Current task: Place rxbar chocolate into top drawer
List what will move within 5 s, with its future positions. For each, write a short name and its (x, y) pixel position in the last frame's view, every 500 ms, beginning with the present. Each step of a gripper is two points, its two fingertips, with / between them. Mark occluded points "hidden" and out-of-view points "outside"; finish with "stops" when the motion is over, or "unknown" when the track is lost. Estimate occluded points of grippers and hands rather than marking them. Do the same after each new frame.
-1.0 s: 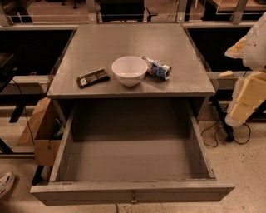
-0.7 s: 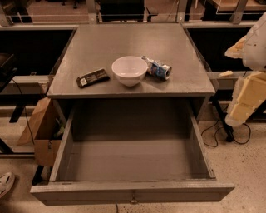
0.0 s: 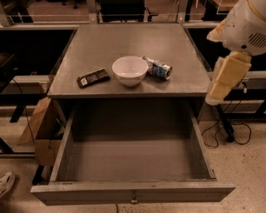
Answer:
robot gripper: (211, 102)/(208, 38) (179, 74)/(174, 17) (149, 58)/(147, 5) (125, 57)/(126, 6) (107, 74)/(108, 24) (98, 78)/(100, 30) (82, 86)/(86, 42) (83, 91)/(87, 52) (87, 92)/(91, 57) (89, 86)/(90, 68) (89, 81)/(89, 71)

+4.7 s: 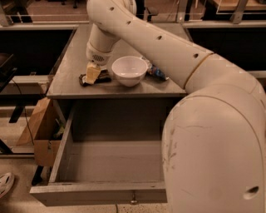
black rxbar chocolate bar: (95, 78) (95, 76) (95, 73) (95, 72) (98, 75) (106, 94) (124, 121) (139, 146) (145, 152) (144, 152) (138, 157)
robot gripper: (89, 84)/(89, 72) (88, 80)/(88, 70) (88, 76)/(87, 69) (88, 74)/(88, 68) (91, 76)/(90, 70) (100, 95)/(98, 89) (118, 121)/(116, 115) (134, 146)/(132, 140) (139, 152)/(138, 146) (138, 150)/(140, 141) (135, 152)/(142, 134)

